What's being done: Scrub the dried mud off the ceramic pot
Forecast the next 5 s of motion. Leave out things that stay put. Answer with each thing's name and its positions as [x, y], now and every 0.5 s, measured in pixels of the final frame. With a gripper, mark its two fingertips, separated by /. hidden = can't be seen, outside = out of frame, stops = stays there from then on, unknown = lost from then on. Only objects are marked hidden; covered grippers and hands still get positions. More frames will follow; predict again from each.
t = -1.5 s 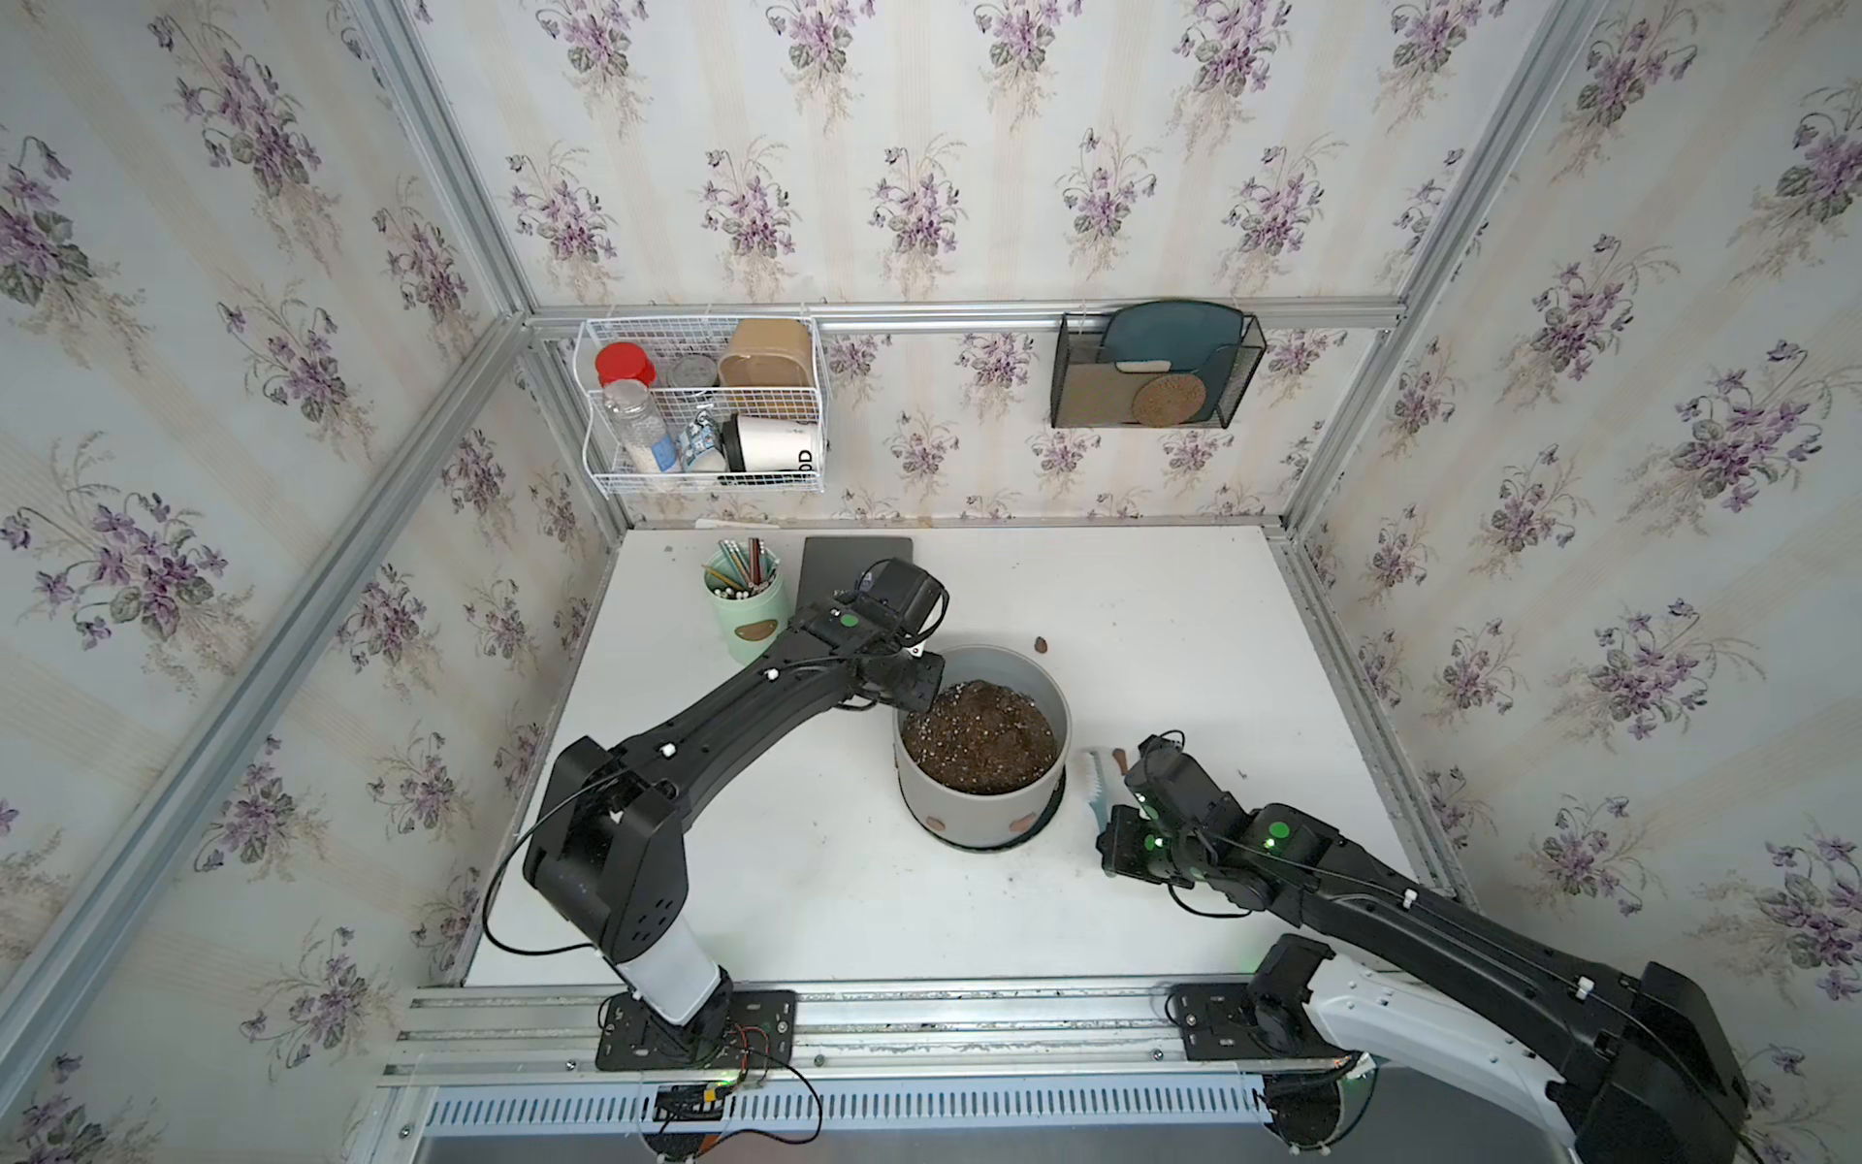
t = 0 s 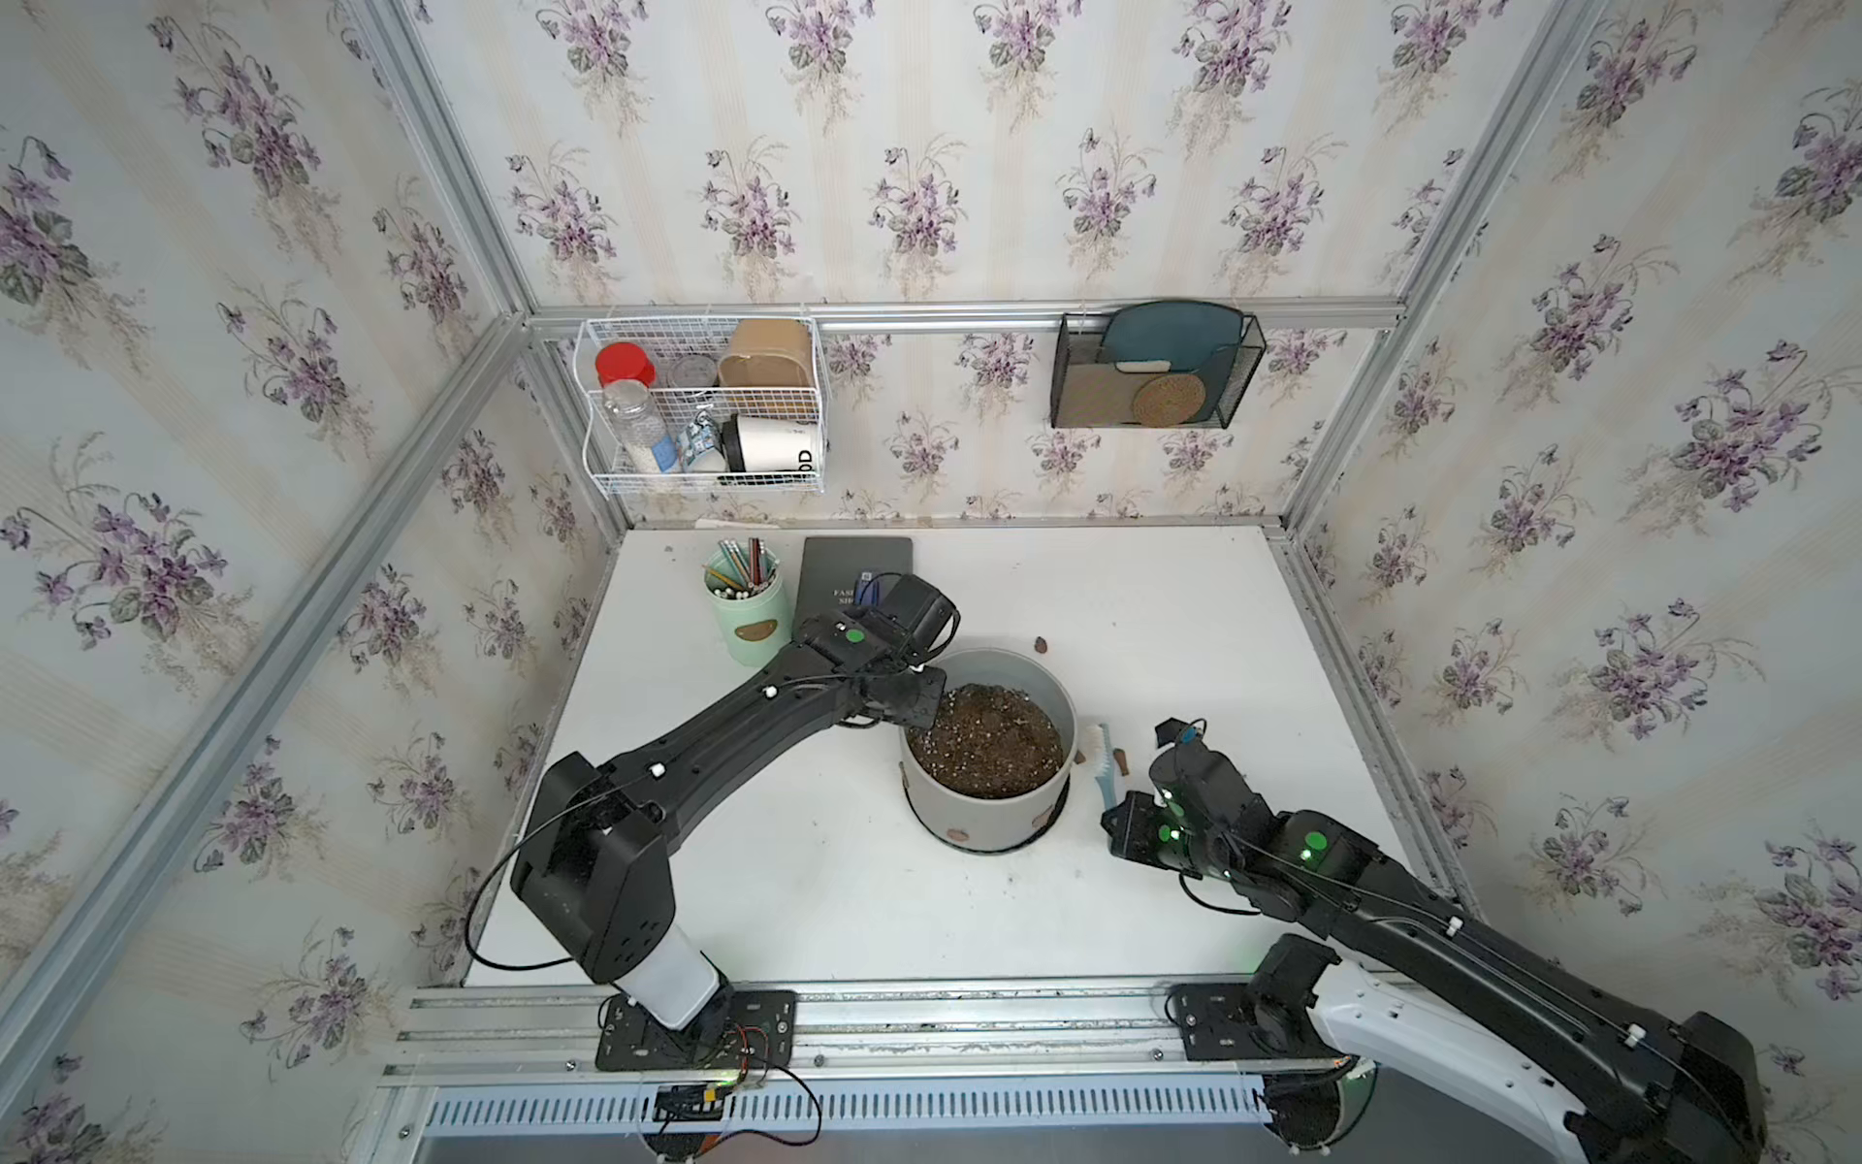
brown mud patch: [957, 835] [956, 837] [954, 838] [1021, 818] [998, 847] [1001, 847] [1051, 804] stops
brown mud patch: [905, 783] [905, 784] [905, 786] [946, 794] [917, 829] [919, 829] [968, 831] stops
brown mud patch: [1042, 821] [1040, 822] [1039, 824] [1079, 757] [1053, 794] [1056, 794] hidden hidden hidden hidden [1091, 736]
robot's left gripper: [910, 704]/[917, 705] [904, 707]/[917, 710] [931, 666]/[961, 676] [928, 677]/[934, 679] [892, 711]/[911, 717] [916, 682]/[936, 689] [910, 693]/[917, 695] stops

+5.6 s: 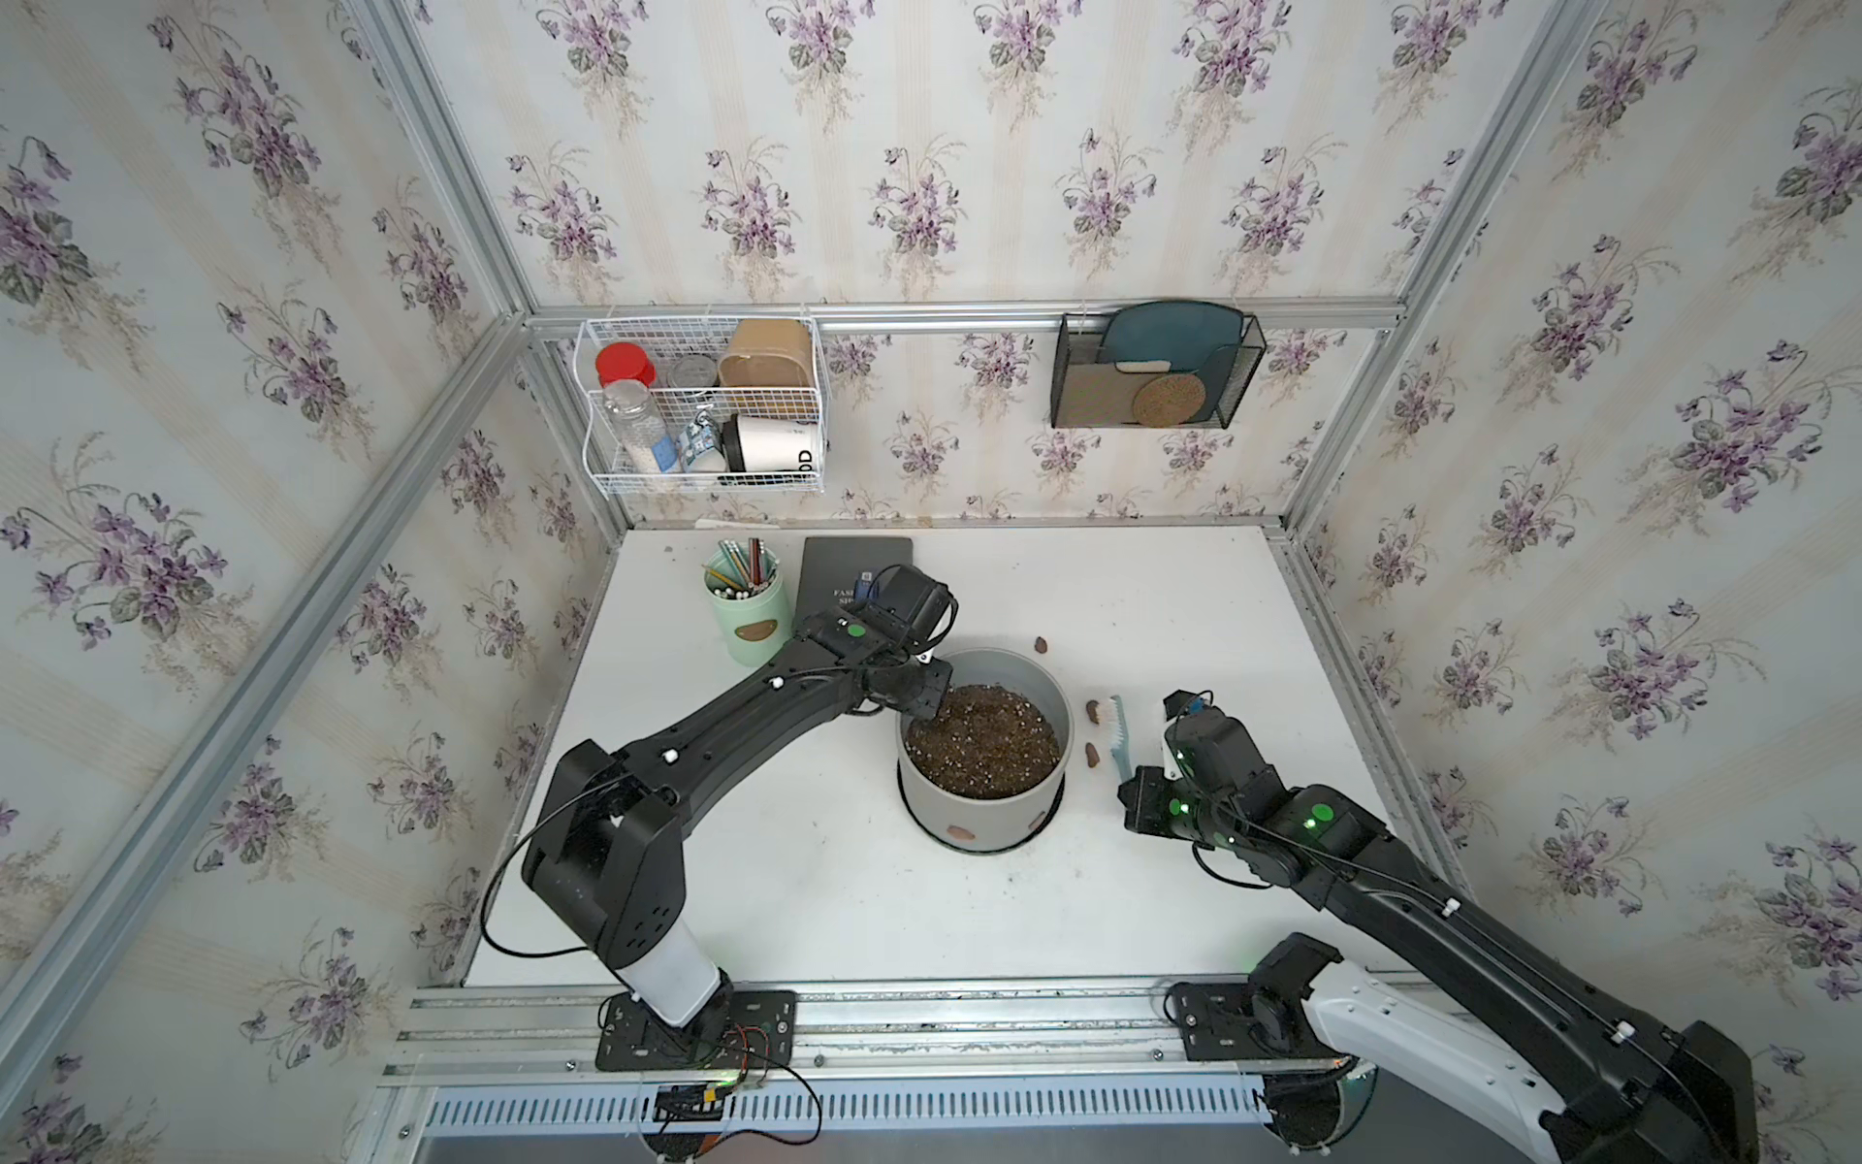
light blue scrub brush: [1123, 757] [1123, 757] [1114, 754] [1103, 751] [1107, 764] [1108, 784] [1099, 790] [1087, 791] [1075, 794] [1065, 800] [1059, 794]
brown mud patch: [1044, 806] [1054, 775] [1046, 781] [1033, 797] [1033, 797] [1040, 758] stops
brown mud patch: [960, 832] [984, 823] [981, 831] [972, 844] [972, 844] [995, 823] [1005, 819] stops
robot's left gripper: [909, 685]/[935, 693] [912, 687]/[917, 689] [879, 714]/[897, 717] [871, 684]/[900, 690] [890, 676]/[914, 681] [885, 694]/[892, 695] [896, 682]/[907, 684] [898, 685]/[905, 686] stops
robot's right gripper: [1121, 791]/[1125, 792] [1119, 794]/[1123, 795] [1109, 794]/[1113, 795] [1099, 790]/[1102, 790] [1104, 800]/[1107, 800] [1108, 825]/[1112, 825] [1089, 831]/[1093, 832] [1080, 825]/[1084, 825] [1072, 832]/[1076, 833] [1064, 834]/[1067, 835] [1055, 826]/[1058, 827]

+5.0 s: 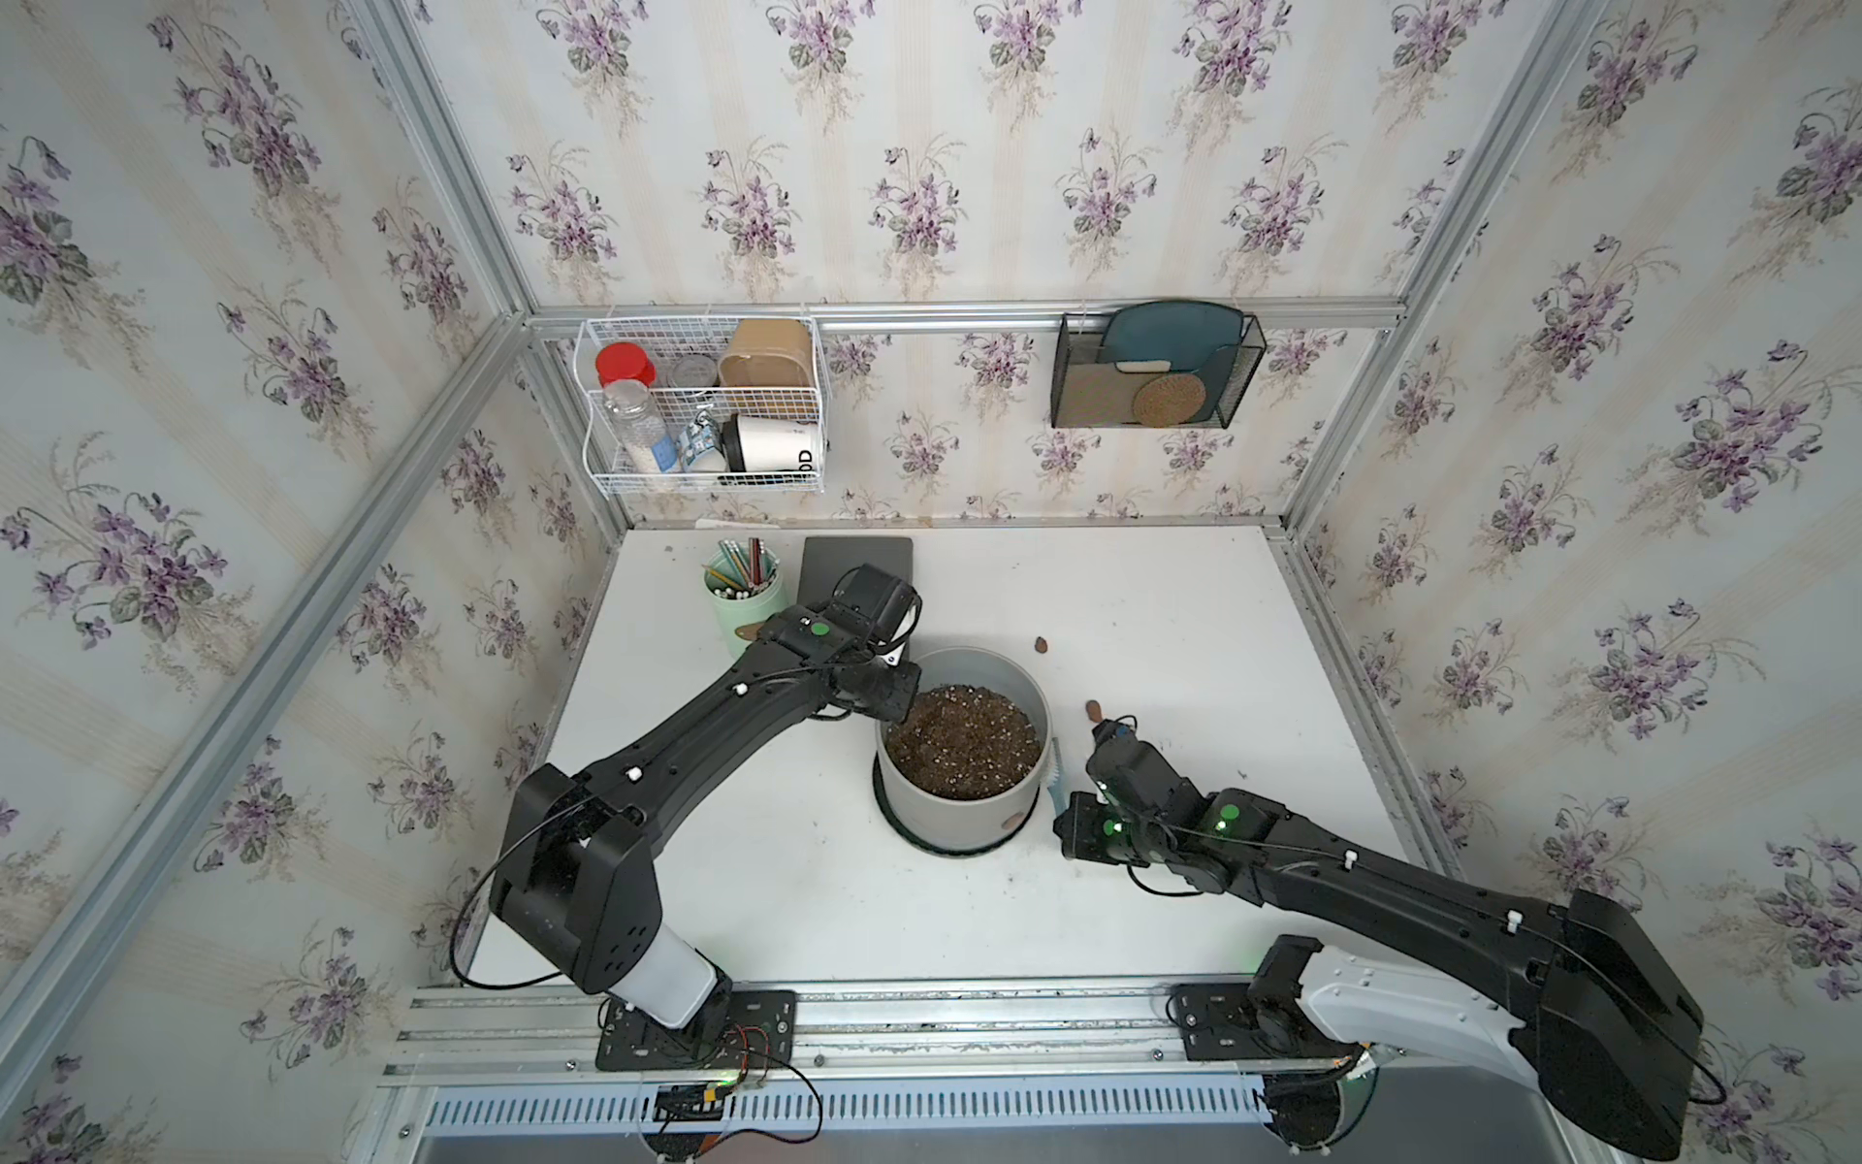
light blue scrub brush: [1059, 794] [1078, 776] [1093, 765] [1103, 760] [1102, 764] [1099, 772] [1082, 786] [1083, 790] [1085, 795] [1081, 799] [1068, 793]
brown mud patch: [1047, 745] [1054, 743] [1059, 762] [1062, 789] [1062, 789] [1062, 789] [1062, 789] [1062, 789] [1062, 789] [1062, 789] hidden
brown mud patch: [1012, 821] [1012, 821] [1012, 821] [1012, 821] [1017, 813] [1035, 779] [1024, 806] [1026, 793] [1029, 779] [1039, 758] [1044, 750]
robot's right gripper: [1055, 827]/[1059, 828] [1072, 814]/[1076, 814] [1096, 803]/[1100, 803] [1099, 792]/[1103, 793] [1102, 804]/[1106, 804] [1097, 807]/[1101, 807] [1084, 820]/[1088, 820] [1086, 821]/[1090, 822] [1088, 818]/[1092, 818] [1079, 835]/[1082, 835] [1062, 826]/[1066, 826]

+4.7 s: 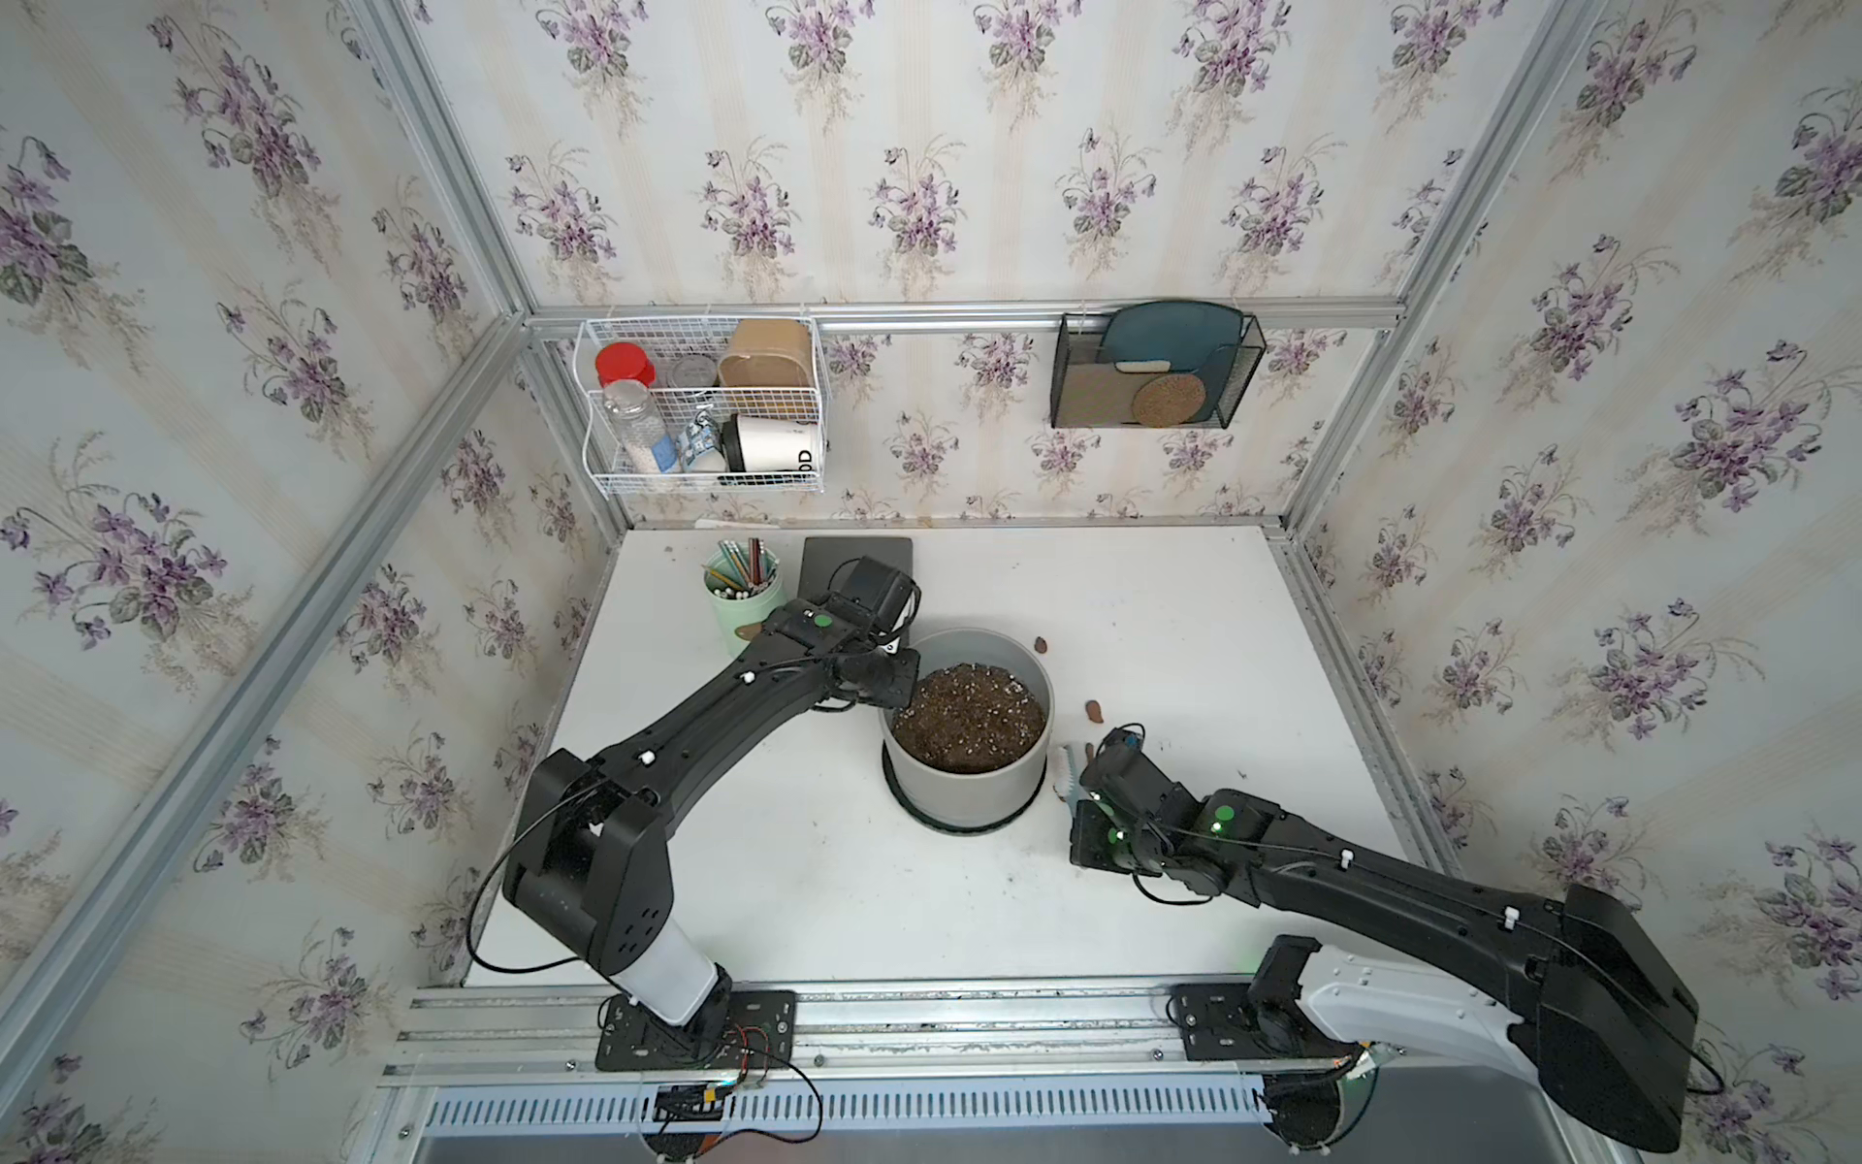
ceramic pot with soil: [966, 730] [960, 739] [957, 742] [954, 745] [954, 745] [952, 748] [950, 751] stops
light blue scrub brush: [1076, 800] [1062, 789] [1062, 774] [1085, 774] [1059, 797] [1082, 785] [1105, 772] [1122, 761] [1117, 754] [1112, 746] [1126, 758]
brown mud patch: [1047, 745] [1042, 754] [1042, 754] [1039, 757] [1039, 757] [1022, 720] [1005, 684] [993, 655] stops
robot's right gripper: [1073, 835]/[1077, 836] [1057, 822]/[1061, 823] [1056, 807]/[1060, 808] [1082, 805]/[1085, 806] [1055, 832]/[1059, 833] [1072, 821]/[1076, 822] [1099, 817]/[1103, 817] [1120, 795]/[1124, 796] [1109, 797]/[1113, 798] [1106, 783]/[1109, 784] [1127, 782]/[1130, 783]

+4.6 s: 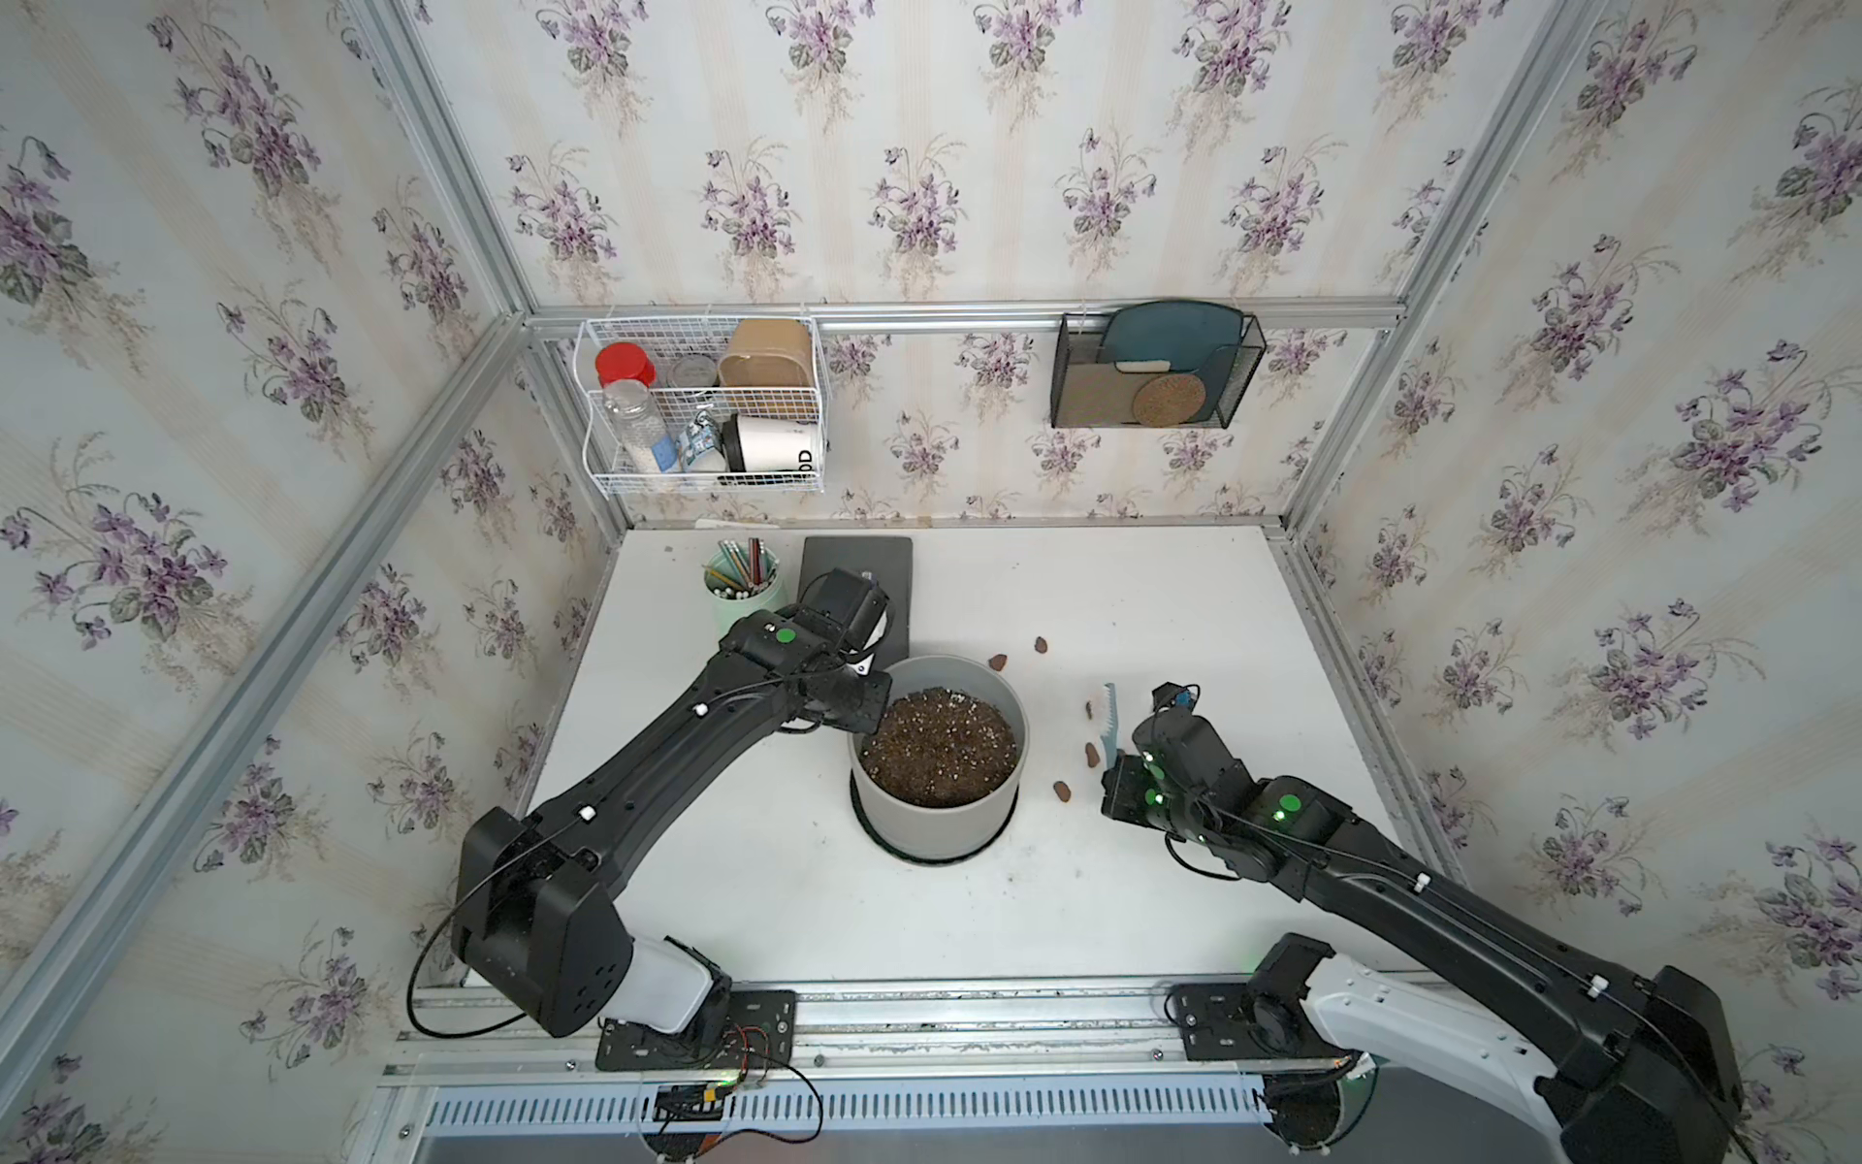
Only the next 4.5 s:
light blue scrub brush: [1111, 745] [1129, 761] [1148, 777] [1161, 789] stops
robot's left gripper: [859, 708]/[866, 710] [882, 697]/[888, 699] [872, 715]/[885, 718] [881, 688]/[896, 691] [863, 700]/[877, 702] [852, 694]/[870, 696] [823, 645]/[859, 649] [710, 587]/[778, 592] [652, 675]/[715, 669] [648, 669]/[718, 653]
robot's right gripper: [1106, 777]/[1110, 778] [1144, 784]/[1148, 785] [1160, 806]/[1163, 808] [1160, 810]/[1164, 811] [1168, 824]/[1172, 824] [1151, 833]/[1186, 831] [1104, 727]/[1165, 739] [1209, 675]/[1292, 703] [1261, 698]/[1335, 737] [1208, 660]/[1280, 677]

